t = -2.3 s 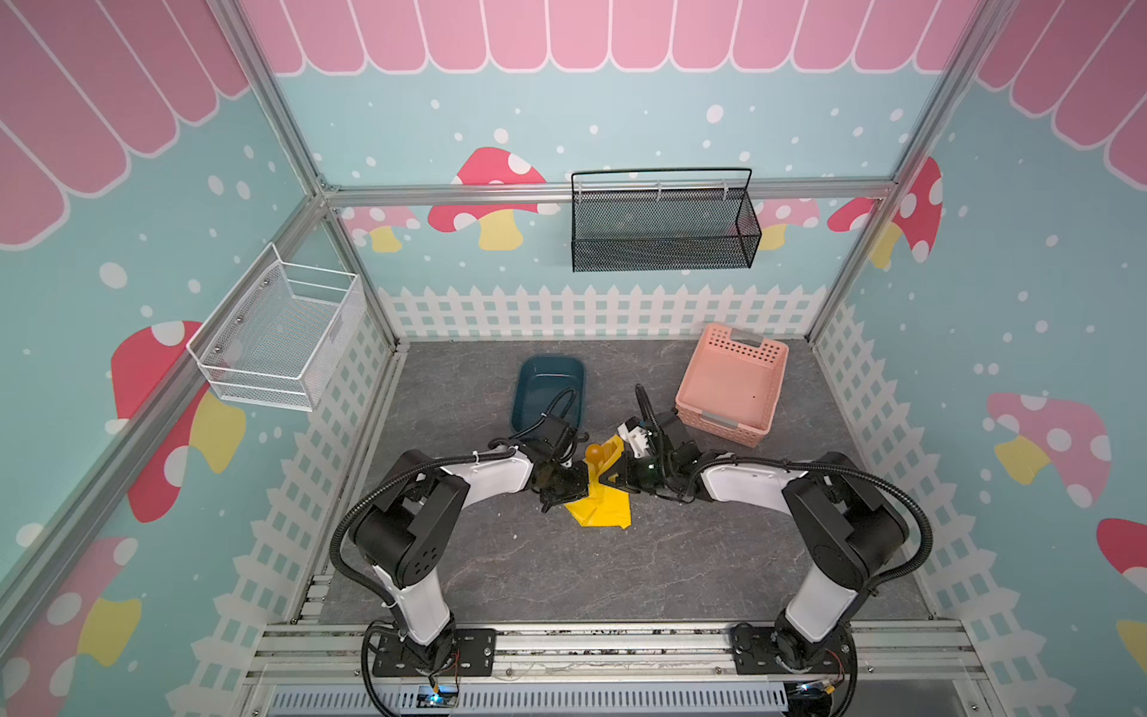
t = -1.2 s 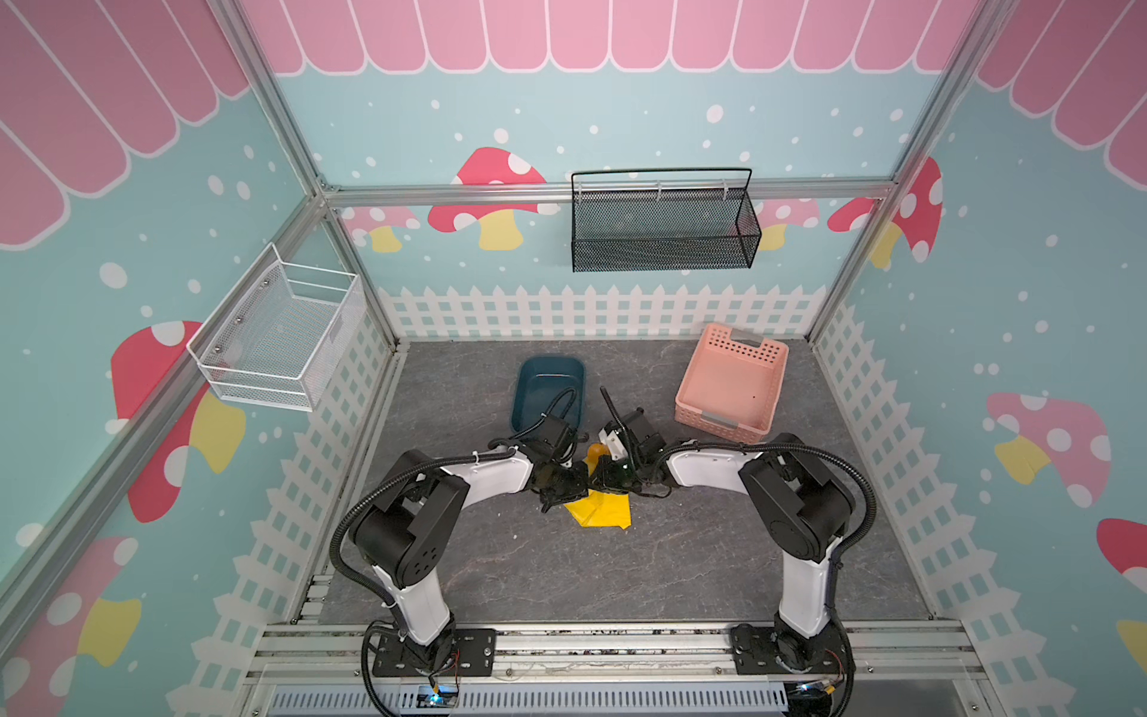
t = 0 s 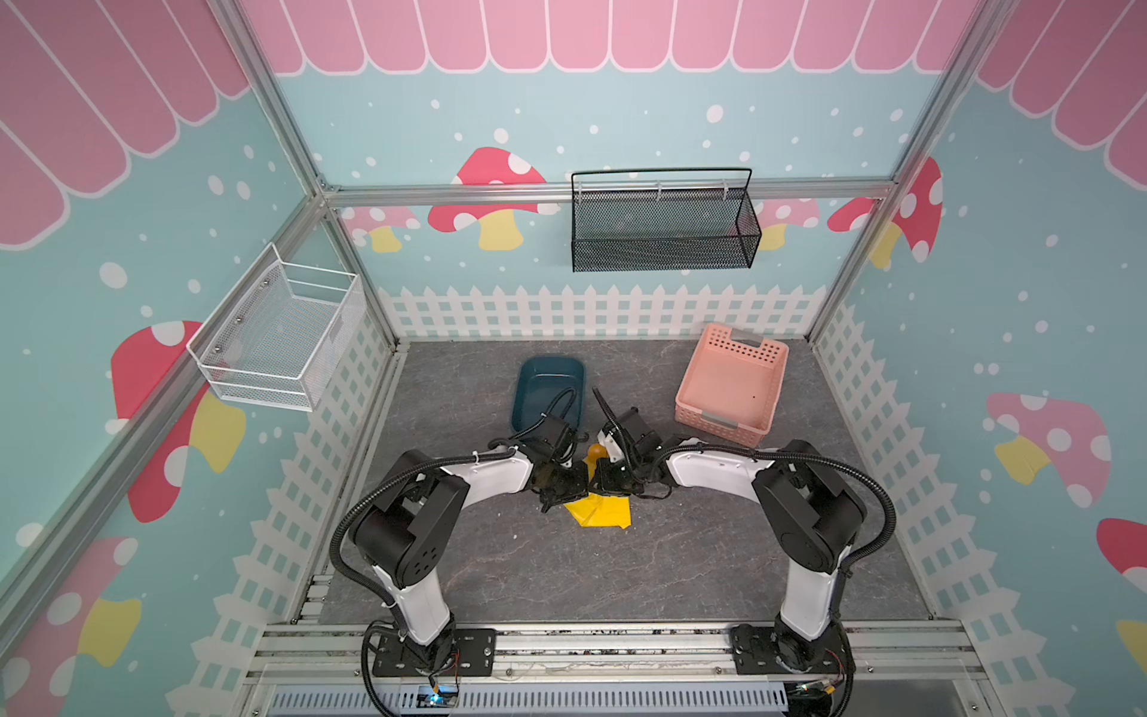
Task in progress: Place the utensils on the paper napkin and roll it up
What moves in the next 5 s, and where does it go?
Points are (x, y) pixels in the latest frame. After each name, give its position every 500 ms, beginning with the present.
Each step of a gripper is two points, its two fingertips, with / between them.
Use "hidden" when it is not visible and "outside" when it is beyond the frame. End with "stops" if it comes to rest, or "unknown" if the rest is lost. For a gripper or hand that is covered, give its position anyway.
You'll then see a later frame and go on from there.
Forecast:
robot's left gripper: (586, 495)/(586, 495) (586, 495)/(586, 494) (577, 487)/(579, 486) (546, 502)/(559, 497) (558, 511)/(571, 504) (568, 512)/(580, 504) (572, 516)/(583, 506) (572, 522)/(583, 512) (580, 516)/(590, 506) (570, 499)/(582, 491) (565, 495)/(578, 488)

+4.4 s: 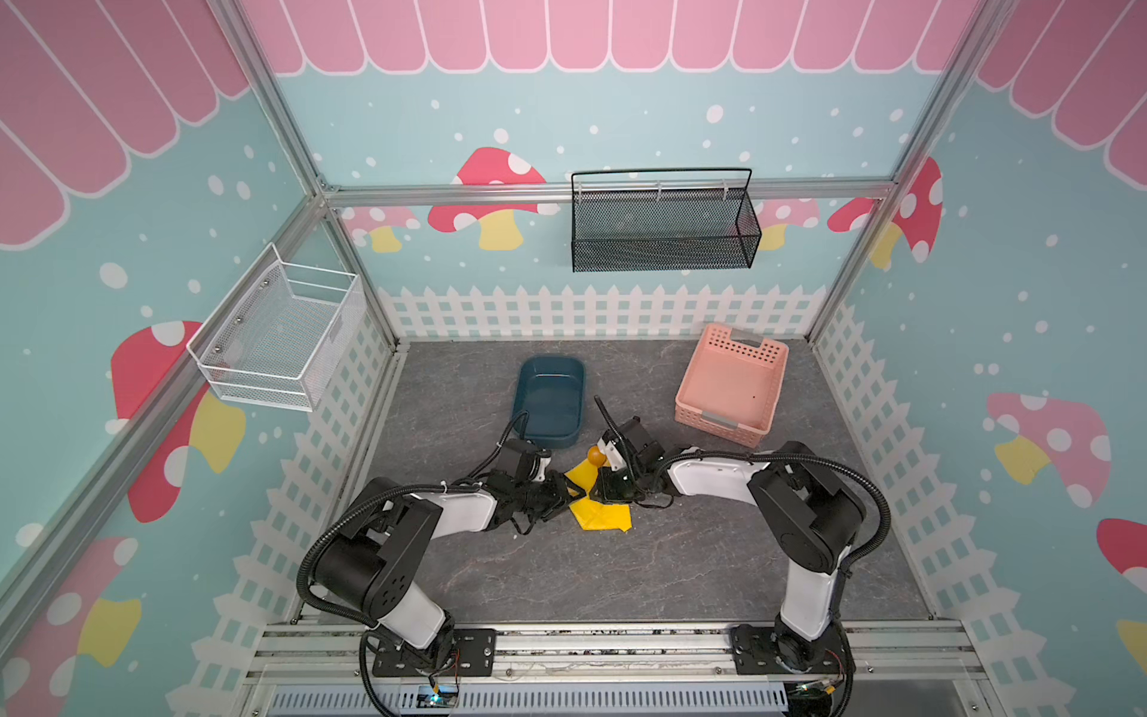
robot's left gripper: (572, 503)/(584, 494) (567, 494)/(580, 487) (565, 489)/(571, 486) (565, 485)/(566, 484) (589, 488)/(589, 488) (591, 498)/(591, 498) (592, 499)/(592, 499) (591, 499)/(592, 499) (591, 499)/(591, 499) (594, 491)/(594, 491) (612, 484)/(612, 484)
robot's right gripper: (591, 496)/(598, 496) (592, 497)/(600, 497) (592, 497)/(600, 497) (593, 497)/(600, 497) (593, 497)/(600, 497) (594, 497)/(600, 497) (604, 505)/(609, 506) (609, 514)/(611, 514) stops

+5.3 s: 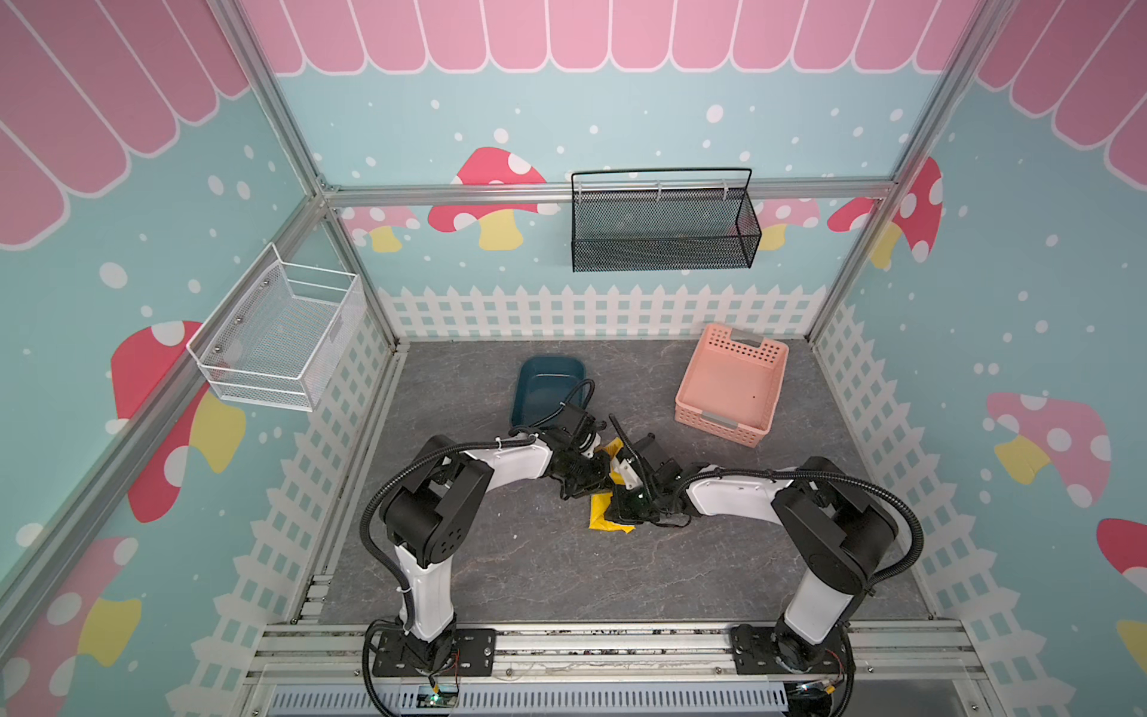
robot's left gripper: (614, 489)/(614, 488) (614, 488)/(615, 488) (614, 488)/(614, 488) (624, 474)/(624, 474) (637, 474)/(637, 474) stops
robot's right gripper: (605, 516)/(606, 516) (617, 518)/(619, 518) (623, 524)/(626, 525) (622, 524)/(624, 525) (622, 523)/(624, 524) (622, 523)/(624, 524) (624, 525)/(627, 526) (630, 519)/(637, 521) (621, 515)/(632, 520) (630, 520)/(631, 521) (636, 526)/(636, 526)

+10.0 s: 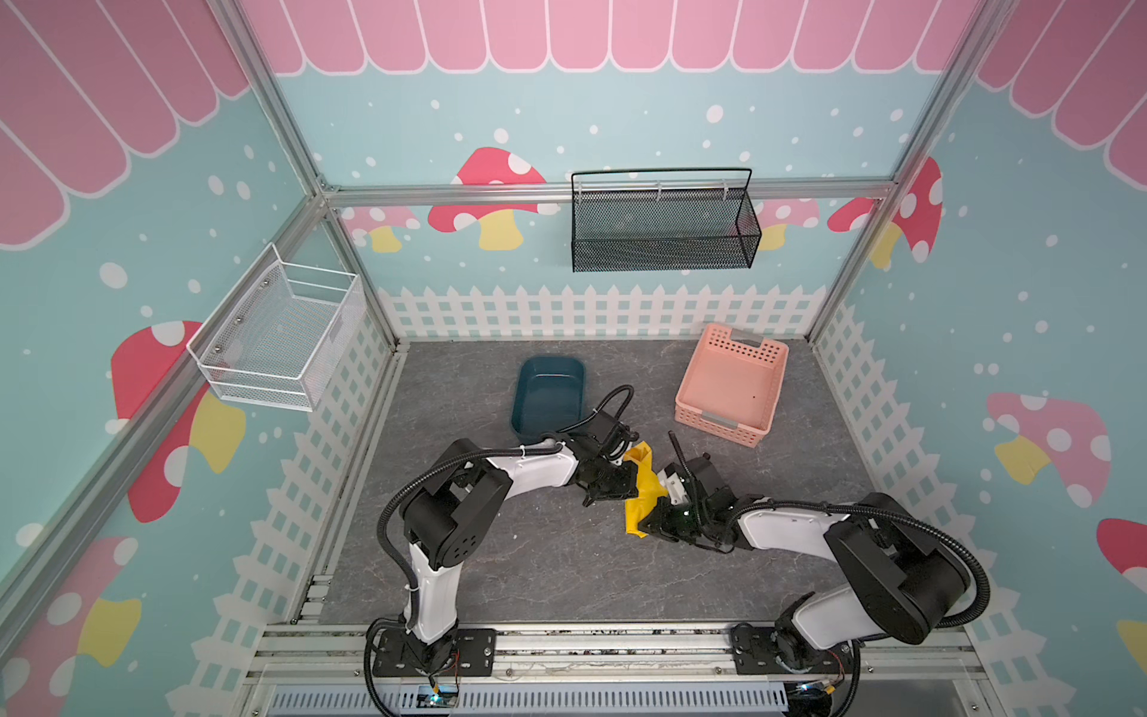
robot's left gripper: (637, 495)/(637, 495) (642, 498)/(642, 498) (641, 497)/(642, 497) (641, 497)/(641, 497) (640, 497)/(640, 497) (641, 497)/(641, 497) (644, 502)/(644, 502) (643, 526)/(643, 526) stops
robot's right gripper: (639, 527)/(640, 527) (639, 527)/(639, 527) (654, 509)/(663, 514) (657, 502)/(664, 507) (646, 487)/(647, 487) (647, 496)/(648, 497) (647, 497)/(648, 497) (648, 497)/(648, 497) (655, 491)/(657, 492) (652, 474)/(656, 476) (652, 478)/(655, 479)

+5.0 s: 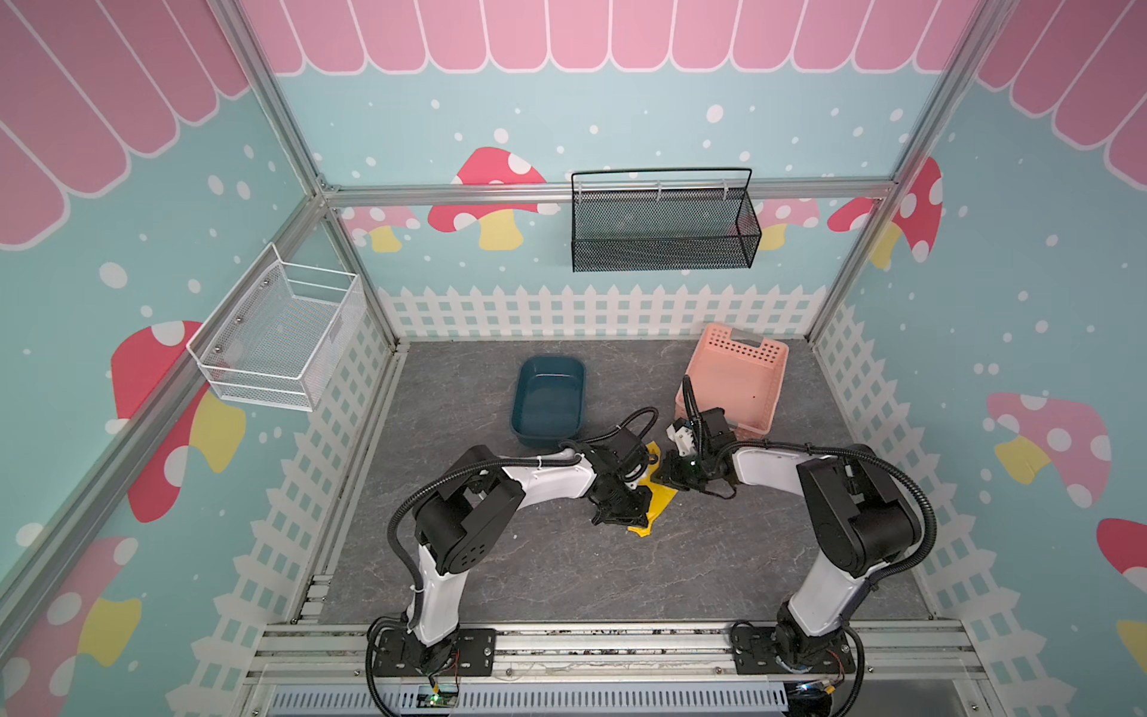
yellow paper napkin: (652, 491) (642, 480) (639, 480) (637, 480) (636, 482) (639, 482) (638, 482) (637, 481) (636, 480) (633, 474) (633, 452)
orange plastic spoon: (649, 480) (638, 473) (635, 472) (634, 471) (634, 471) (634, 471) (634, 471) (633, 471) (633, 471) (629, 465) (628, 441)
robot's left gripper: (645, 525)/(645, 525) (620, 476)/(628, 476) (615, 470)/(628, 468) (624, 459)/(638, 456) (628, 468)/(640, 463) (628, 483)/(640, 477) (630, 481)/(642, 474) (628, 476)/(638, 470) (628, 475)/(631, 474) (624, 469)/(625, 468) (625, 452)/(627, 452)

